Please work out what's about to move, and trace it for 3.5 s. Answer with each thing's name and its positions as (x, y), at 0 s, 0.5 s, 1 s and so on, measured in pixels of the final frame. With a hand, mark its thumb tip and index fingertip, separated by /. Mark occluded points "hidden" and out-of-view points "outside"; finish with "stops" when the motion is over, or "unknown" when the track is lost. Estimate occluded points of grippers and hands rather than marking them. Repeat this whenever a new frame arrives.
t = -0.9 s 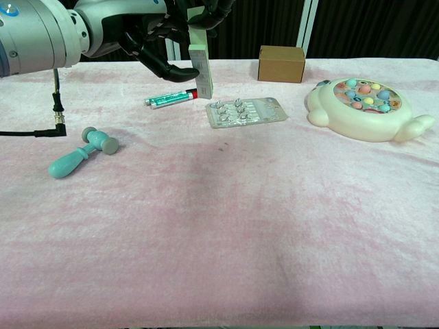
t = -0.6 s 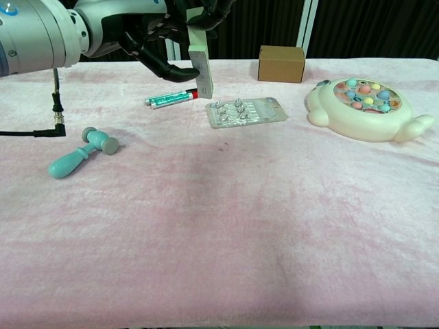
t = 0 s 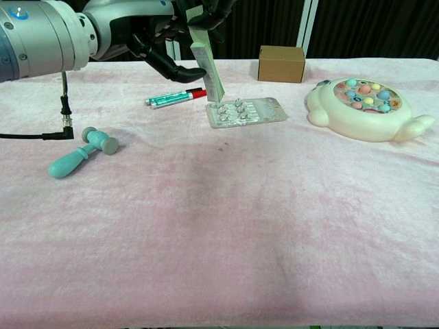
pale green sticky note pad: (209, 73) (211, 72) (203, 77) (166, 90) (153, 115) (162, 148) (162, 164) (162, 164)
pale green sticky note strip: (199, 28) (200, 27) (202, 28) (239, 12) (279, 62) (283, 130) (295, 179) (296, 185)
left robot hand: (204, 72)/(217, 39) (207, 72)/(219, 40) (198, 77)/(211, 49) (163, 89)/(176, 62) (150, 114)/(169, 84) (158, 147)/(177, 127) (145, 155)/(171, 118) (130, 93)/(154, 33)
right robot hand: (190, 23)/(189, 14) (191, 21)/(190, 12) (199, 9)/(199, 3) outside (275, 53)/(272, 47) (279, 125)/(278, 121) (300, 171)/(278, 151) (333, 119)/(295, 64)

